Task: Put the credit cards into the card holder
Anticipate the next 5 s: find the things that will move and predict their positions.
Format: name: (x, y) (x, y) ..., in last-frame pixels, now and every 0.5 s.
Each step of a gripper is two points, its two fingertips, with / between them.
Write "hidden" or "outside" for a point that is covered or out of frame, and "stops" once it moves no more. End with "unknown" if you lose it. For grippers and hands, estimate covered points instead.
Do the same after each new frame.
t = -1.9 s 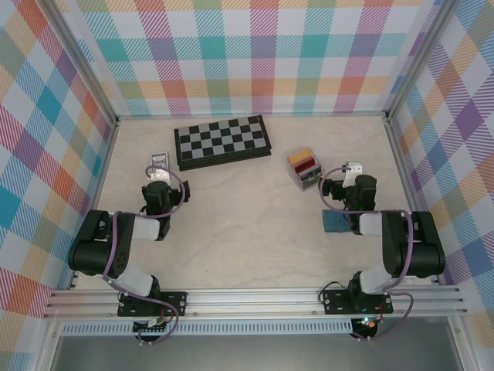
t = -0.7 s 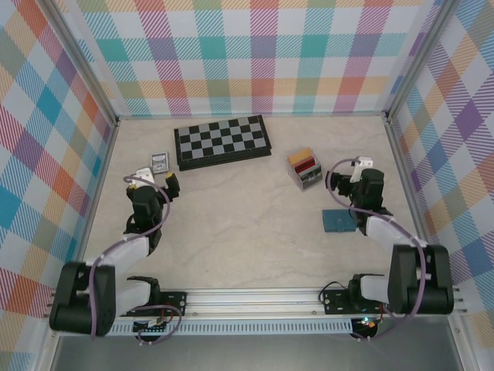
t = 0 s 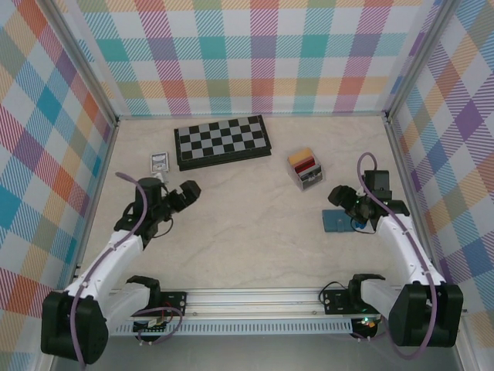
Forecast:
teal card holder: (339, 220) (336, 221) (313, 227) (283, 234) (281, 233) (270, 231) (266, 230) (266, 230) (267, 229) (268, 227) (268, 225)
robot's left gripper: (177, 200)/(197, 188) (213, 206)/(236, 200) (209, 203)/(233, 199) (213, 206)/(233, 202) (237, 211)/(252, 209) (240, 217)/(254, 214) (252, 224)/(263, 221) (256, 227)/(265, 224) (258, 226)/(262, 225) (260, 223)/(260, 223) (260, 219)/(260, 219)
robot's right gripper: (333, 197)/(349, 209) (326, 204)/(341, 215) (295, 217)/(311, 222) (283, 218)/(293, 218) (286, 228)/(291, 229) (273, 215)/(278, 216) (275, 227)/(278, 228) (275, 229)/(279, 231) (277, 228)/(281, 230) (277, 224)/(285, 226) (265, 220)/(278, 223)

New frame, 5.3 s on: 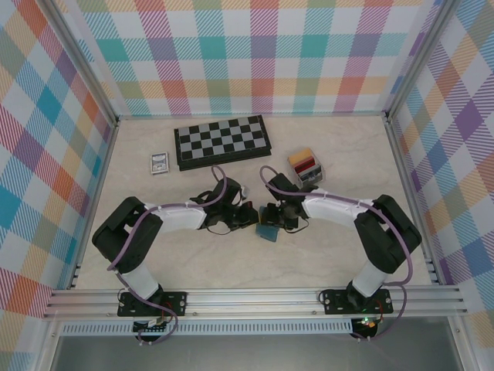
clear box of cards: (306, 169) (306, 169) (306, 169) (306, 169) (306, 169) (306, 169) (294, 172) (283, 176) (272, 180) (273, 185) (275, 191)
black credit card: (310, 176) (310, 176) (310, 176) (310, 176) (310, 176) (310, 176) (295, 180) (279, 183) (264, 186) (265, 189) (265, 192)
robot's left gripper: (259, 221)/(259, 221) (253, 224)/(253, 224) (251, 226)/(252, 226) (231, 223)/(241, 221) (232, 212)/(247, 208) (227, 211)/(245, 207) (227, 209)/(245, 205) (222, 208)/(238, 203) (229, 198)/(240, 191) (240, 196)/(248, 190) (249, 198)/(256, 193)
robot's right gripper: (266, 223)/(277, 225) (284, 228)/(287, 228) (286, 230)/(291, 231) (288, 203)/(302, 205) (316, 147)/(336, 160) (305, 150)/(320, 164) (283, 173)/(298, 186) (263, 181)/(279, 189) (275, 144)/(297, 150) (265, 159)/(283, 167) (268, 169)/(284, 179)

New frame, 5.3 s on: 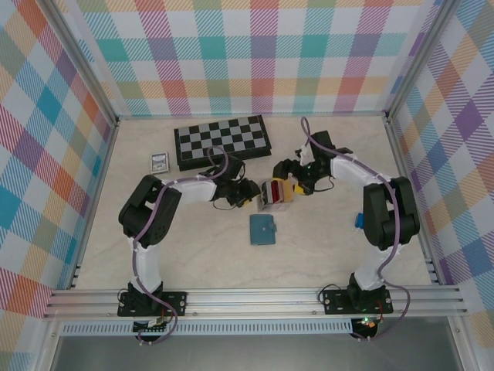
clear box of cards: (276, 194) (278, 198) (278, 199) (279, 199) (280, 199) (282, 199) (282, 199) (284, 198) (288, 197) (291, 196) (292, 196)
black credit card: (266, 193) (269, 198) (269, 199) (270, 199) (272, 199) (273, 199) (274, 198) (272, 194) (268, 189) (265, 183) (270, 173)
robot's left gripper: (252, 201)/(259, 196) (251, 207)/(259, 202) (229, 203)/(238, 197) (217, 207)/(227, 201) (215, 207)/(225, 200) (214, 208)/(224, 201) (215, 208)/(225, 202) (215, 209)/(225, 202) (216, 210)/(226, 204) (218, 210)/(229, 203) (235, 186)/(245, 175)
robot's right gripper: (272, 179)/(289, 189) (286, 177)/(305, 183) (263, 191)/(276, 189) (266, 194)/(275, 191) (268, 195)/(277, 191) (272, 193)/(280, 190) (274, 192)/(280, 188) (276, 192)/(279, 191) (277, 191)/(279, 191) (276, 188)/(276, 188) (280, 168)/(280, 168)

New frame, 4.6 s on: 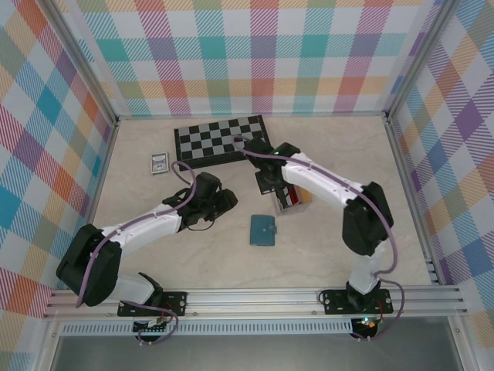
black credit card: (265, 182) (268, 171) (263, 166) (262, 165) (262, 166) (264, 193) (269, 227) (276, 231) (274, 231) (274, 228) (271, 225)
robot's left gripper: (222, 208)/(233, 200) (242, 181)/(249, 170) (255, 169)/(257, 165) (256, 165)/(256, 165) (255, 163)/(255, 163) (232, 190)/(241, 182) (225, 211)/(238, 203) (244, 222)/(256, 217) (246, 230)/(257, 225) stops
robot's right gripper: (275, 184)/(275, 184) (279, 166)/(279, 166) (267, 161)/(268, 162) (266, 161)/(270, 165) (265, 163)/(266, 165) (268, 189)/(268, 189) (273, 222)/(273, 222) (278, 228)/(278, 228) (277, 227)/(278, 227) (274, 225)/(275, 225) (271, 223)/(272, 223)

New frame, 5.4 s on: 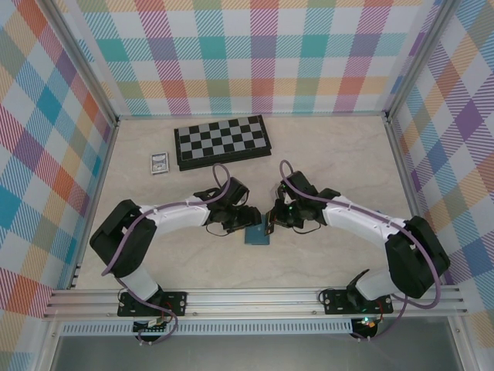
teal card holder: (258, 230) (258, 230) (258, 230) (258, 229) (260, 229) (254, 229) (249, 229) (244, 230) (238, 230) stops
black credit card: (269, 223) (273, 228) (272, 226) (270, 224) (264, 220) (259, 218) (255, 215) (254, 212) (254, 209) (251, 216) (247, 223)
robot's left gripper: (244, 227)/(258, 223) (245, 225)/(254, 223) (245, 229)/(252, 227) (244, 228)/(255, 225) (244, 223)/(258, 218) (244, 223)/(256, 217) (244, 218)/(247, 216) (240, 217)/(240, 217) (236, 218)/(236, 218) (236, 217)/(236, 217) (223, 226)/(232, 220)
robot's right gripper: (271, 220)/(272, 220) (274, 224)/(275, 224) (272, 223)/(273, 223) (270, 220)/(271, 220) (263, 220)/(264, 220) (260, 216)/(260, 216) (255, 214)/(255, 214) (252, 215)/(252, 215) (257, 209)/(258, 209) (244, 218)/(245, 218) (246, 223)/(246, 224)

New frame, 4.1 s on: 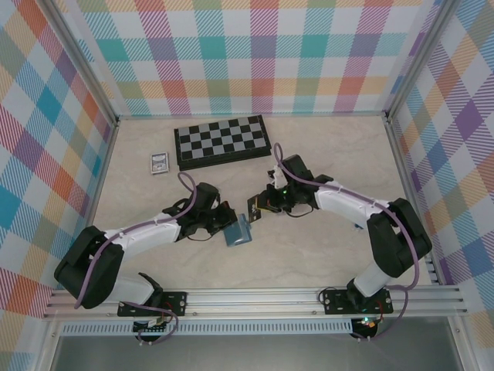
teal card holder: (237, 230) (238, 229) (239, 229) (238, 230) (237, 230) (238, 230) (247, 230) (248, 234) stops
black credit card: (254, 209) (251, 218) (245, 223) (240, 221) (238, 220) (238, 220) (244, 223) (254, 228) (264, 233) (273, 231) (270, 230)
robot's left gripper: (235, 218)/(235, 218) (236, 216)/(236, 216) (221, 228)/(233, 220) (221, 230)/(237, 218) (227, 223)/(232, 219) (229, 220)/(229, 220) (233, 220)/(233, 220) (231, 230)/(231, 230) (229, 237)/(231, 236) stops
robot's right gripper: (256, 207)/(257, 207) (245, 220)/(246, 220) (245, 222)/(245, 223) (240, 219)/(240, 219) (240, 217)/(240, 217) (240, 218)/(240, 218) (248, 222)/(249, 222) (267, 230)/(267, 230) (267, 229)/(267, 229) (273, 227)/(273, 227) (270, 226)/(271, 226)

